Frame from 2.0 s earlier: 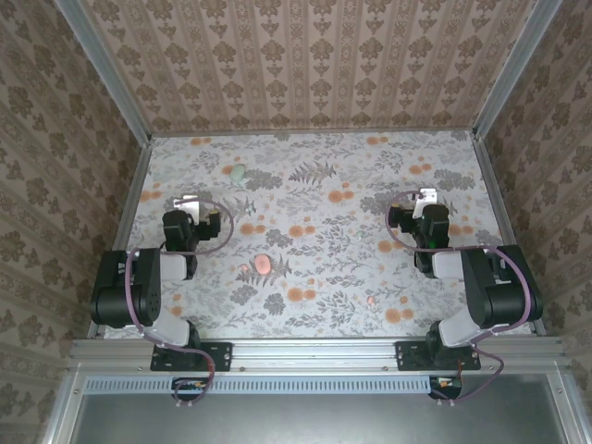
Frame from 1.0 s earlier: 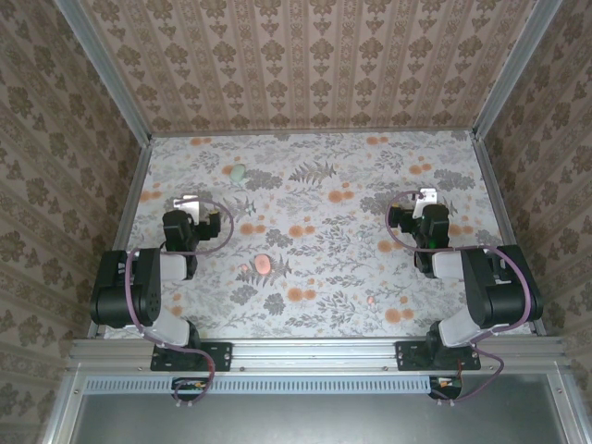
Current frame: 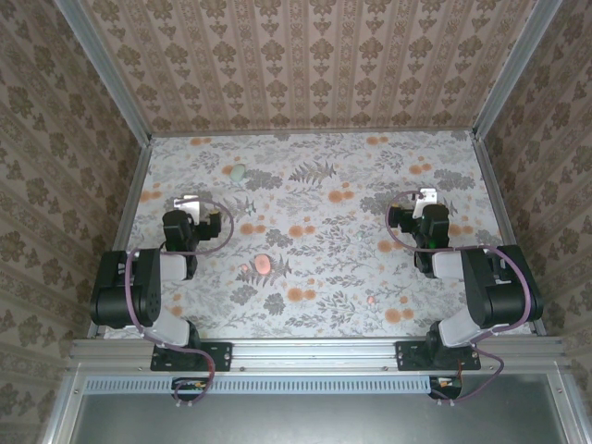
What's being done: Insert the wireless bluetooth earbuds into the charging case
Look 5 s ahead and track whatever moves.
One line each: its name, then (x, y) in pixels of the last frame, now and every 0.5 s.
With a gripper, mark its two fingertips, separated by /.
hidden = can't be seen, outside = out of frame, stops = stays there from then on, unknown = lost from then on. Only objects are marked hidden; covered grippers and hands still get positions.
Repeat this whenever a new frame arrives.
pink charging case: (263, 265) (263, 265) (263, 265) (263, 265) hidden hidden hidden (289, 249) (296, 253) (301, 251) (300, 231)
robot's left gripper: (181, 212)/(213, 212) (161, 207)/(195, 202) (164, 255)/(195, 238) (177, 263)/(206, 247) (188, 259)/(214, 244) (191, 258)/(215, 244) (194, 253)/(217, 240) (228, 229)/(246, 241) (269, 230)/(276, 257) (283, 230)/(287, 258) (267, 219)/(280, 225)
robot's right gripper: (395, 204)/(427, 204) (399, 191)/(432, 193) (333, 227)/(362, 222) (269, 268)/(293, 257) (256, 275)/(279, 263) (254, 276)/(274, 265) (268, 273)/(277, 267) (293, 260)/(299, 252) (304, 266)/(308, 257) (307, 264)/(309, 253) (300, 239)/(307, 229)

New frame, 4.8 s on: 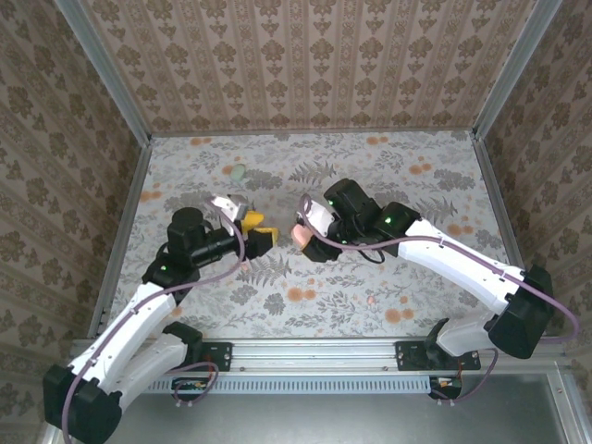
pink charging case: (301, 237) (299, 222) (300, 219) (291, 216) (286, 214) (287, 214) (289, 205) (301, 191) stops
robot's left gripper: (264, 218)/(277, 231) (283, 222)/(295, 222) (294, 216)/(296, 216) (266, 191)/(267, 191) (287, 210)/(287, 211) (288, 209)/(288, 210) (277, 199)/(284, 202) (288, 213)/(302, 231) (289, 197)/(306, 214) (293, 189)/(307, 205) (298, 193)/(305, 201)
robot's right gripper: (304, 249)/(310, 239) (297, 236)/(305, 228) (295, 234)/(305, 225) (304, 225)/(314, 216) (291, 221)/(297, 217) (290, 217)/(291, 216) (292, 208)/(294, 210) (306, 191)/(309, 194) (303, 192)/(306, 195) stops

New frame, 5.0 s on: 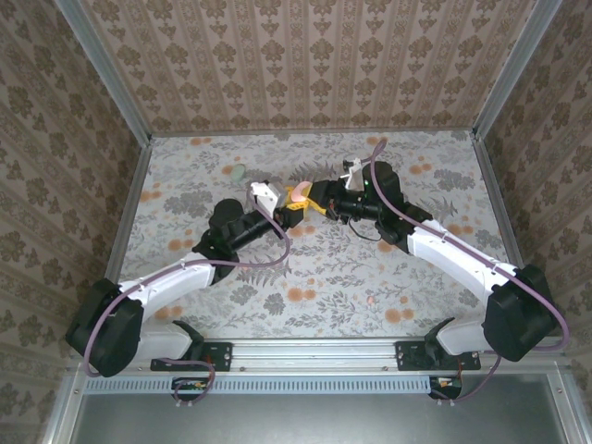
pink charging case: (302, 193) (275, 190) (279, 200) (285, 204) (287, 206) (288, 209) (289, 211) (285, 206) (285, 198) stops
robot's left gripper: (298, 193)/(305, 201) (266, 186)/(272, 195) (279, 201)/(281, 212) (284, 203)/(285, 214) (287, 209)/(288, 220) (290, 212)/(291, 223) (289, 209)/(290, 220) (275, 196)/(281, 213) (281, 197)/(287, 214) stops
robot's right gripper: (304, 194)/(307, 199) (316, 177)/(329, 181) (297, 210)/(311, 210) (299, 211)/(315, 210) (303, 203)/(320, 201) (297, 204)/(313, 203) (287, 208)/(291, 209) (286, 200)/(289, 203) (286, 194)/(288, 197) stops

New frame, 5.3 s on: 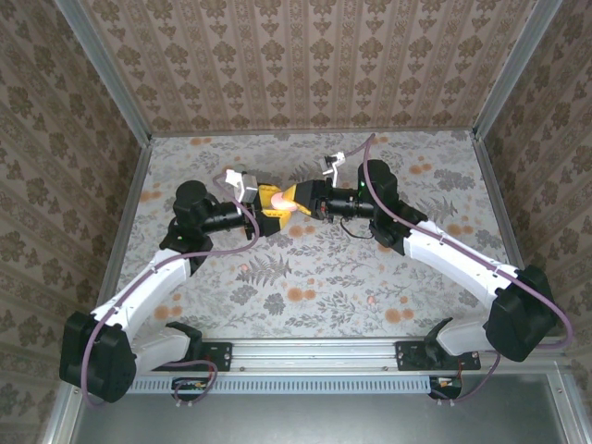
pink charging case: (284, 202) (286, 203) (276, 202) (277, 205) (279, 209) (280, 209) (284, 209) (279, 208) (265, 205) (251, 205) (237, 212)
robot's left gripper: (285, 197)/(290, 214) (288, 204)/(290, 213) (277, 204)/(278, 212) (277, 211)/(278, 219) (281, 212)/(281, 221) (281, 211)/(281, 220) (284, 217)/(285, 225) (282, 216)/(283, 224) (276, 210)/(277, 218) (252, 213)/(255, 220) (239, 221)/(243, 228)
robot's right gripper: (285, 196)/(287, 200) (285, 195)/(290, 202) (309, 204)/(320, 200) (297, 230)/(310, 218) (286, 224)/(297, 212) (286, 217)/(298, 209) (293, 199)/(306, 195) (297, 200)/(310, 197) (302, 203)/(316, 202) (282, 241)/(300, 243) (249, 259)/(260, 258)

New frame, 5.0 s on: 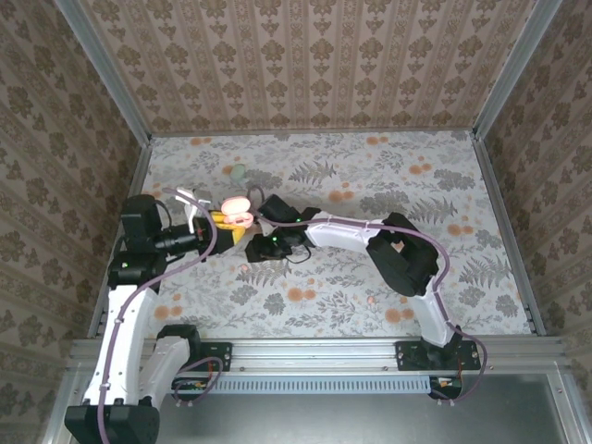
pink charging case: (237, 212) (236, 214) (236, 215) (236, 215) (236, 211) (238, 209) (240, 209) (245, 211) stops
pink earbud: (244, 268) hidden hidden hidden hidden hidden hidden hidden hidden hidden (327, 253)
robot's left gripper: (239, 221)/(243, 228) (238, 223)/(242, 230) (237, 223)/(241, 231) (237, 223)/(241, 230) (238, 220)/(241, 227) (240, 218)/(243, 225) (241, 218)/(244, 224) (247, 219)/(250, 226) stops
robot's right gripper: (250, 259)/(260, 258) (247, 270)/(258, 264) (240, 273)/(250, 266) (248, 270)/(252, 267) (298, 259)/(300, 257) (324, 266)/(330, 260) (321, 257)/(333, 250) (315, 259)/(318, 259) (315, 267)/(316, 267) (330, 259)/(331, 259) (329, 246)/(330, 246)

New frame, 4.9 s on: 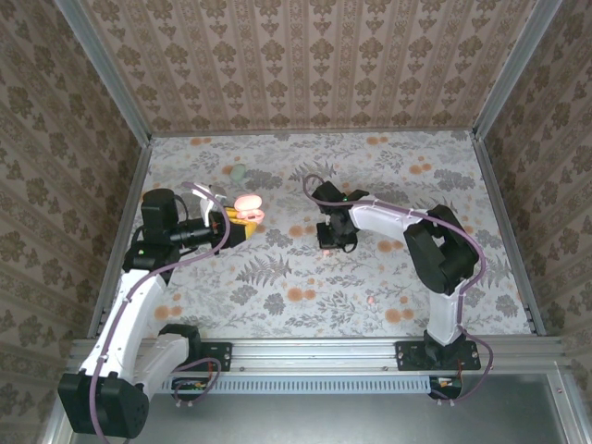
pink charging case: (249, 210) (250, 210) (250, 211) (250, 211) (250, 211) (253, 212) (266, 214) (281, 214) stops
robot's left gripper: (250, 218)/(254, 224) (251, 218)/(255, 224) (251, 219)/(255, 225) (251, 219)/(255, 225) (251, 219)/(255, 225) (251, 220)/(255, 227) (267, 222)/(271, 229) (282, 221)/(285, 229) stops
robot's right gripper: (329, 246)/(330, 246) (328, 248)/(341, 249) (322, 253)/(334, 255) (319, 251)/(330, 252) (321, 251)/(329, 252) (323, 250)/(329, 250) (326, 225)/(331, 225) (310, 215)/(316, 214) (281, 216)/(286, 214) (272, 211)/(276, 209) (271, 213)/(275, 211)

